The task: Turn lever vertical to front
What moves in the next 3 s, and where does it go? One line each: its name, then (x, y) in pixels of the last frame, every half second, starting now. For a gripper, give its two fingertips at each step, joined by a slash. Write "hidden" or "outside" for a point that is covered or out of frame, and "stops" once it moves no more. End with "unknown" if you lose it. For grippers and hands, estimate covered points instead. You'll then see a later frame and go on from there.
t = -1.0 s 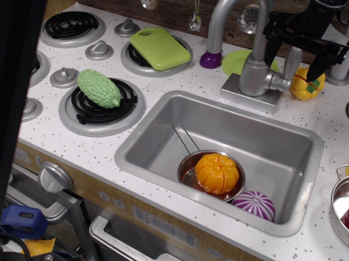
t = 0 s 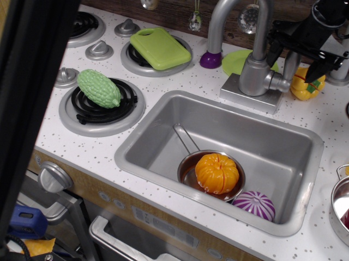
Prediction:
silver faucet lever: (290, 69) (290, 69) (290, 69) (287, 74) (287, 76) (286, 78) (284, 84)
black robot gripper: (269, 66)/(308, 82) (279, 60)/(312, 74) (282, 60)/(302, 69) (278, 72)/(298, 77) (278, 77)/(299, 79) (276, 79)/(297, 83) (271, 91)/(292, 94)

